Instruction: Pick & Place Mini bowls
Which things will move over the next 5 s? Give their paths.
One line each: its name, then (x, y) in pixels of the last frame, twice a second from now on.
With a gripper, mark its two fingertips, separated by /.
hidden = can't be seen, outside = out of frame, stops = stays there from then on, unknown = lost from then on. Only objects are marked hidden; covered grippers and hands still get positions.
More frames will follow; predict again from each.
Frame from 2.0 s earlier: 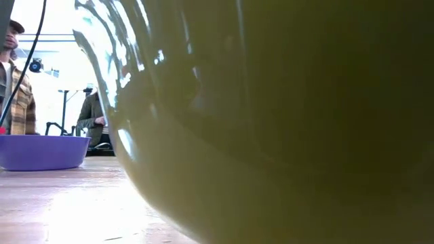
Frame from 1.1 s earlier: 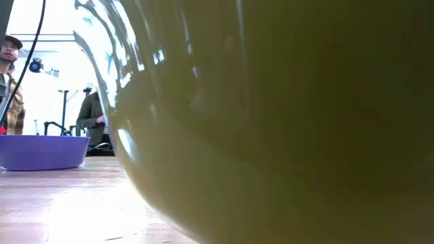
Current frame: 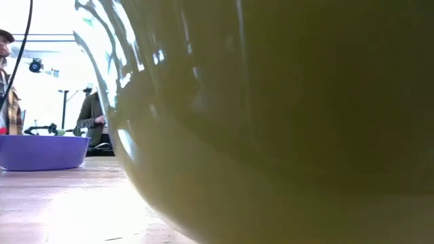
black robot gripper: outside (89, 70)/(103, 68) (84, 93)/(93, 91) (89, 116)/(99, 115) (84, 130)/(96, 128) (88, 139)/(97, 136) (85, 137)/(96, 135) (82, 137)/(94, 134) (82, 139)/(93, 137) (76, 146)/(89, 146) (80, 146)/(85, 146)

